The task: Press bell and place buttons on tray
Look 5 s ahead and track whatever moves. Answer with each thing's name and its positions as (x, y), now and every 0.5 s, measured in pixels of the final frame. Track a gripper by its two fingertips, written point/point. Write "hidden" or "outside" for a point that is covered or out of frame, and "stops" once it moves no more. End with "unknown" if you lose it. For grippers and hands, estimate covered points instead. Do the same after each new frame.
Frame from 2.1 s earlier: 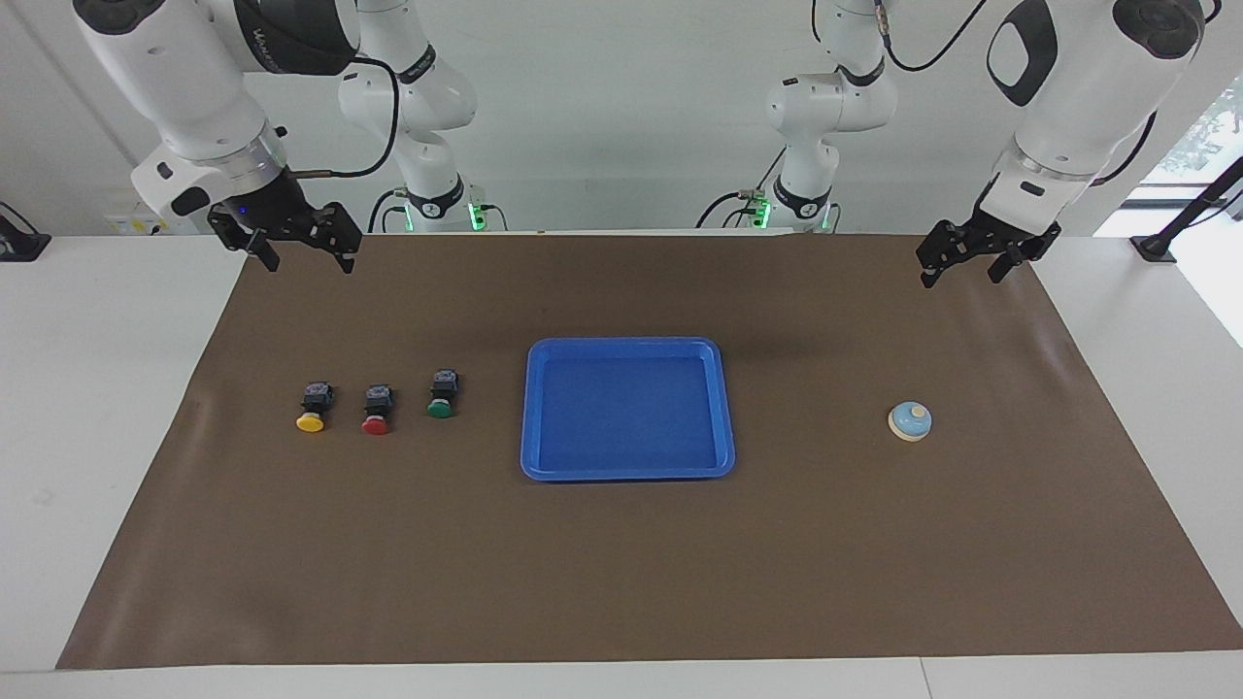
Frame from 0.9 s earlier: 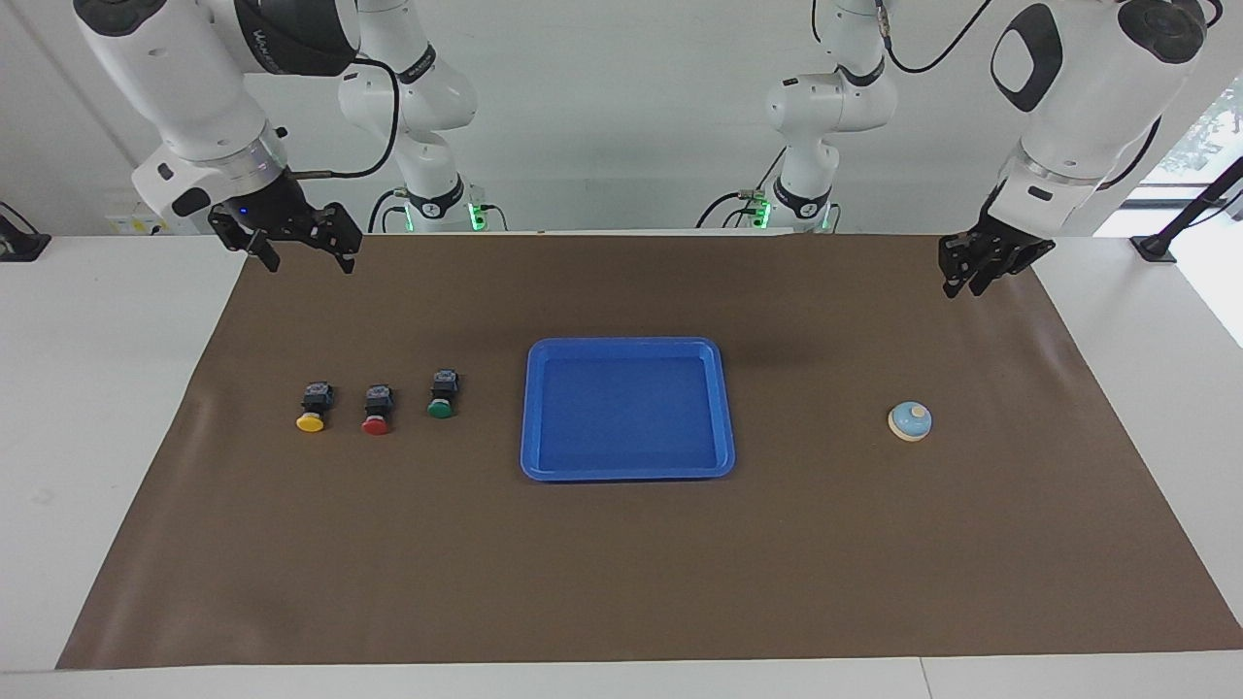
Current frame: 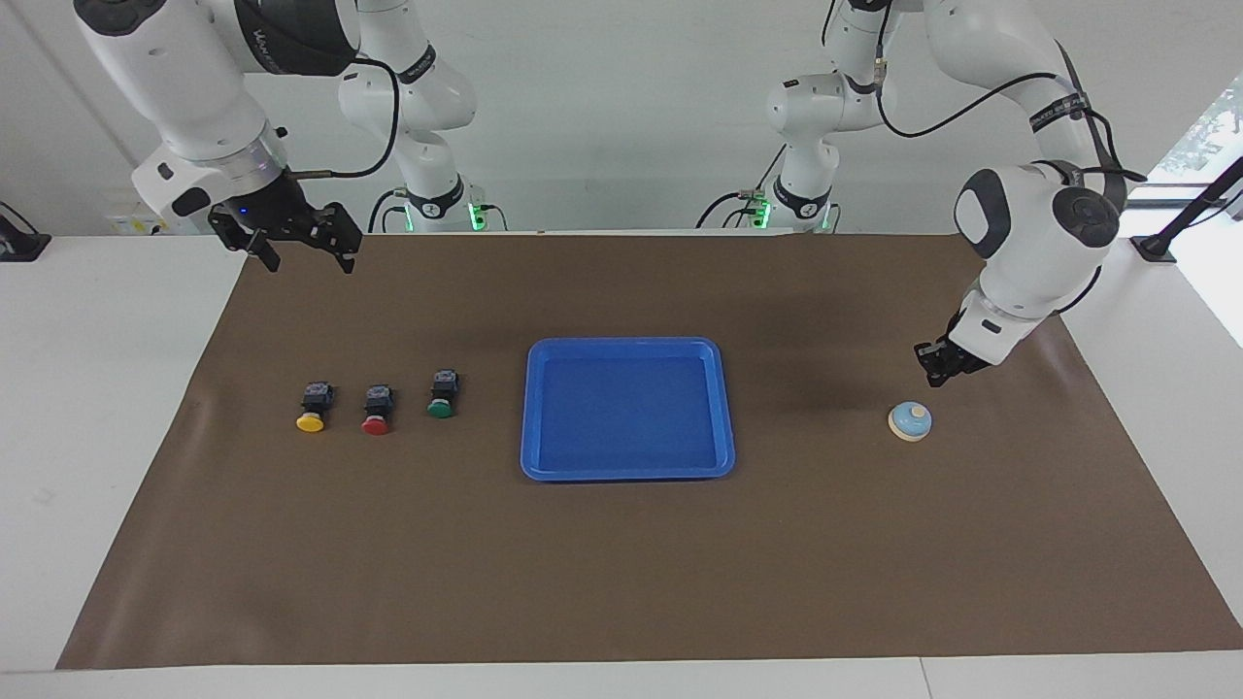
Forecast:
right gripper: (930, 384)/(936, 386) (924, 406)/(930, 408) (913, 417)/(919, 419) (916, 406)/(923, 408) (933, 315)/(969, 315) (906, 279)/(972, 280) (902, 273)/(969, 275) stops

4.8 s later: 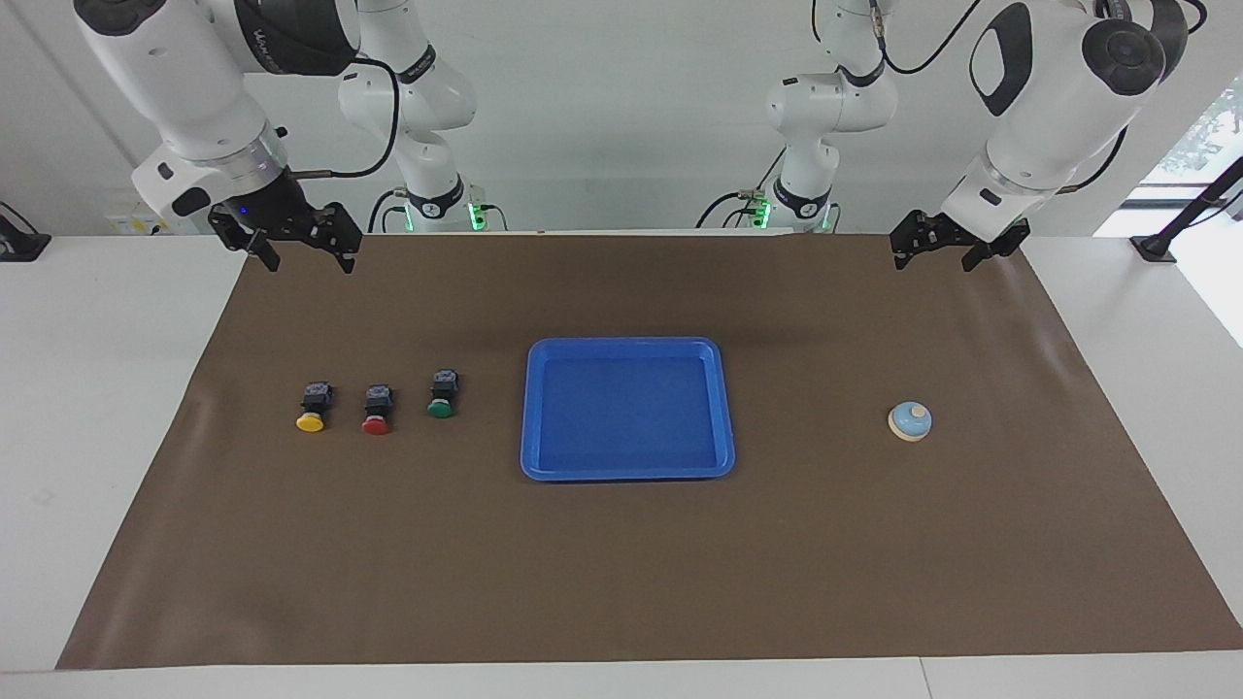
yellow push button: (315, 406) (315, 406) (315, 406) (315, 406) (315, 406) (315, 406) (327, 404) (411, 388) (539, 371) (569, 393) (565, 404)
left gripper: (274, 270)/(350, 272) (245, 302)/(317, 307) (247, 381)/(313, 388) (271, 404)/(331, 409) (282, 403)/(338, 406) (293, 403)/(335, 405) (319, 404)/(339, 406) (402, 388)/(424, 390) (527, 373)/(551, 375) (557, 395)/(581, 395) (513, 386)/(565, 395)

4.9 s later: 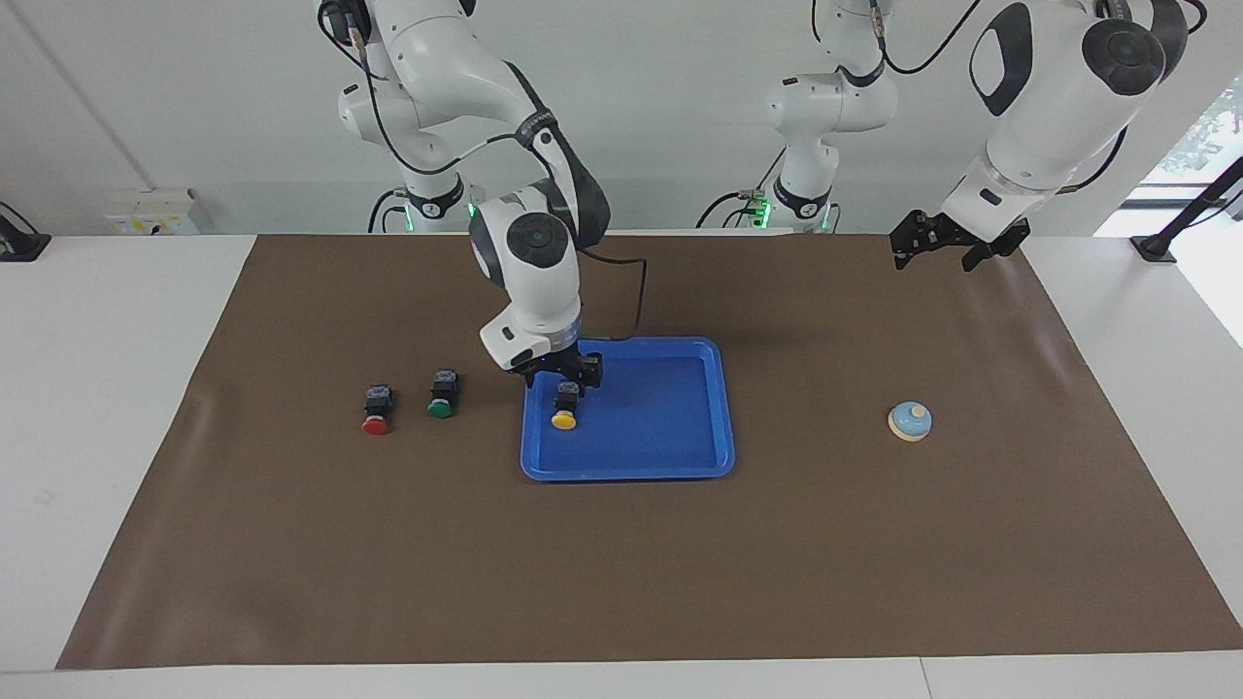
red push button: (377, 410) (377, 410) (377, 410) (377, 410) (375, 410) (380, 407) (492, 393) (609, 398) (633, 410) stops
left gripper: (530, 386)/(581, 396) (411, 384)/(471, 392) (369, 393)/(426, 400) (341, 401)/(396, 406) (350, 405)/(392, 408) (370, 407)/(391, 408) (481, 393)/(503, 394) (597, 397)/(621, 397) (600, 401)/(645, 405) (486, 406)/(538, 411) (419, 404)/(475, 409)

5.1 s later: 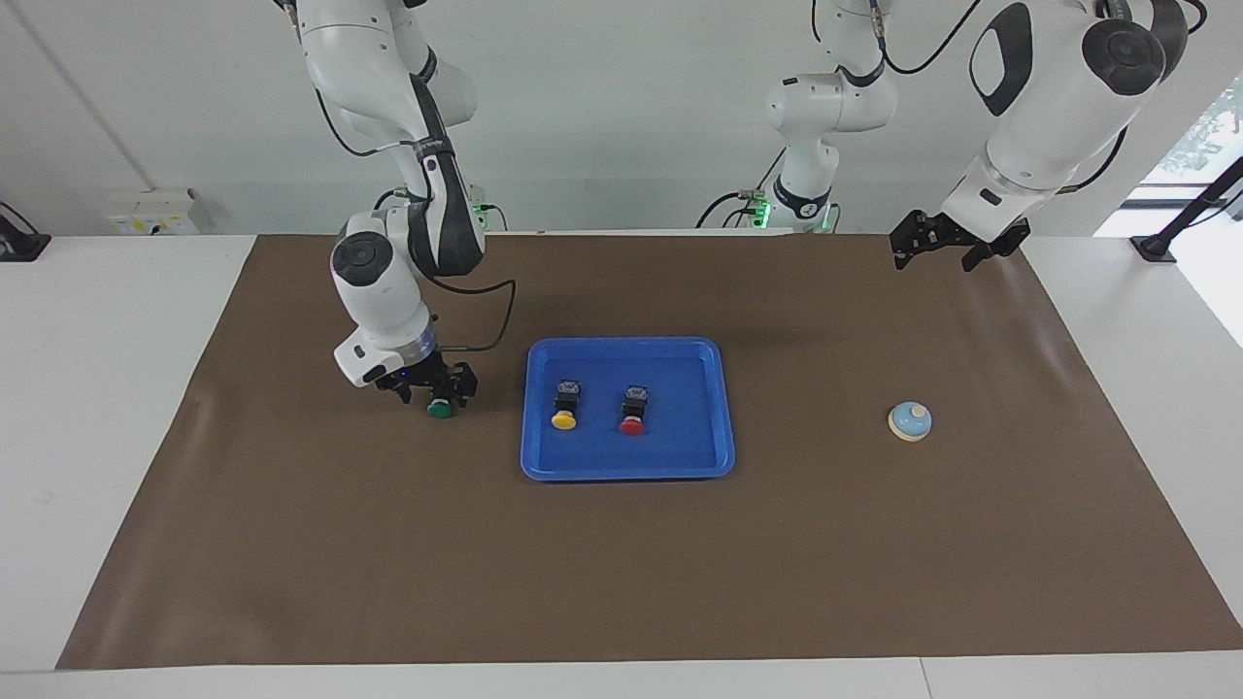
green push button: (443, 394) (443, 394) (441, 396) (490, 382) (627, 373) (682, 393) stops
left gripper: (406, 402)/(462, 408) (416, 392)/(470, 396) (427, 395)/(457, 397) (480, 382)/(503, 384) (617, 373)/(640, 375) (669, 392)/(695, 395) (630, 389)/(679, 394) (501, 346)/(567, 350) (365, 297)/(440, 298) (292, 275)/(366, 279) (283, 269)/(357, 272)

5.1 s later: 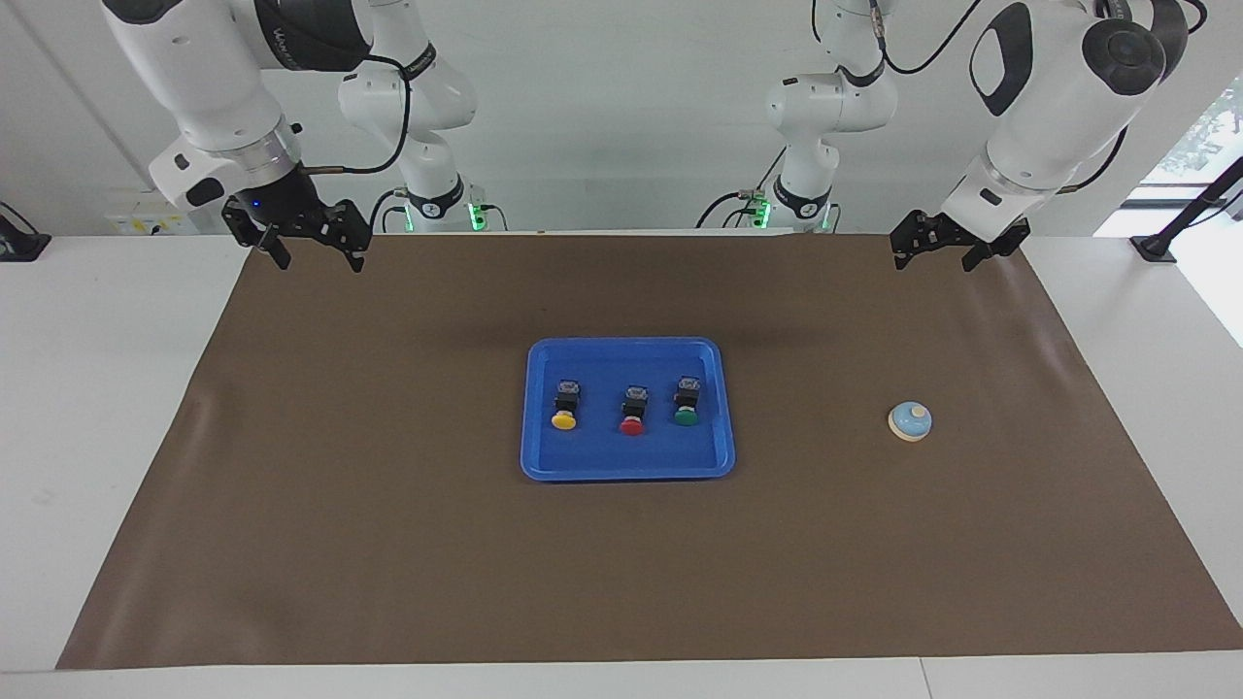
right gripper: (899, 268)/(967, 270) (901, 272)/(969, 274) (922, 304)/(951, 304) (936, 355)/(942, 355) (926, 388)/(932, 388) (920, 416)/(926, 418) (916, 411)/(921, 413) (914, 376)/(929, 378) (894, 316)/(946, 315) (892, 294)/(956, 294) (896, 286)/(960, 285)

